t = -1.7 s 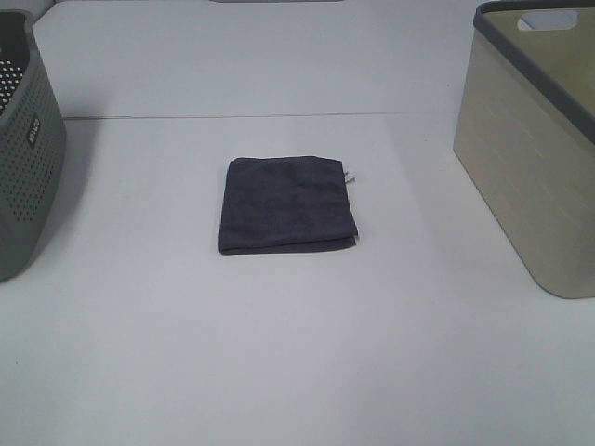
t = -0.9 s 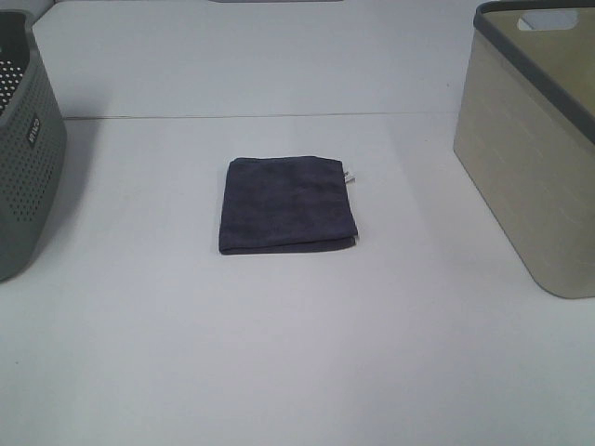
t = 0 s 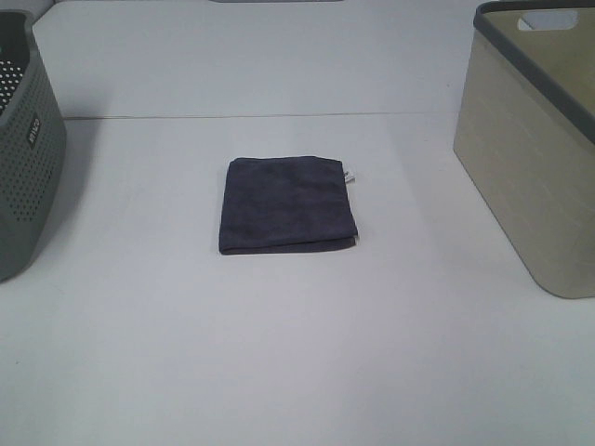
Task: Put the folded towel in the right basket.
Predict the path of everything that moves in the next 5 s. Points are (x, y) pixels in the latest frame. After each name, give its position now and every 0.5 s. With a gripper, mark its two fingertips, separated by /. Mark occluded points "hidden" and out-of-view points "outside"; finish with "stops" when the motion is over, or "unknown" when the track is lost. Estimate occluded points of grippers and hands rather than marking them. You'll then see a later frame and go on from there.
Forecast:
dark navy folded towel: (287, 204) (287, 204) (287, 204) (287, 204) (287, 204) (287, 204) (287, 204) (287, 204) (287, 204) (287, 204) (274, 205)
black robot gripper: outside outside outside outside outside outside outside (315, 129)/(386, 153) (314, 175)/(377, 197) (317, 178)/(374, 205) (299, 191)/(335, 208)

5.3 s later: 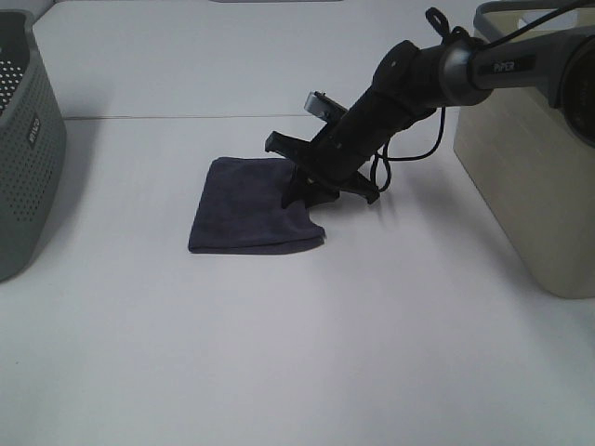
dark navy folded towel: (257, 206) (273, 201) (392, 54) (479, 55) (565, 56) hidden hidden hidden hidden hidden hidden

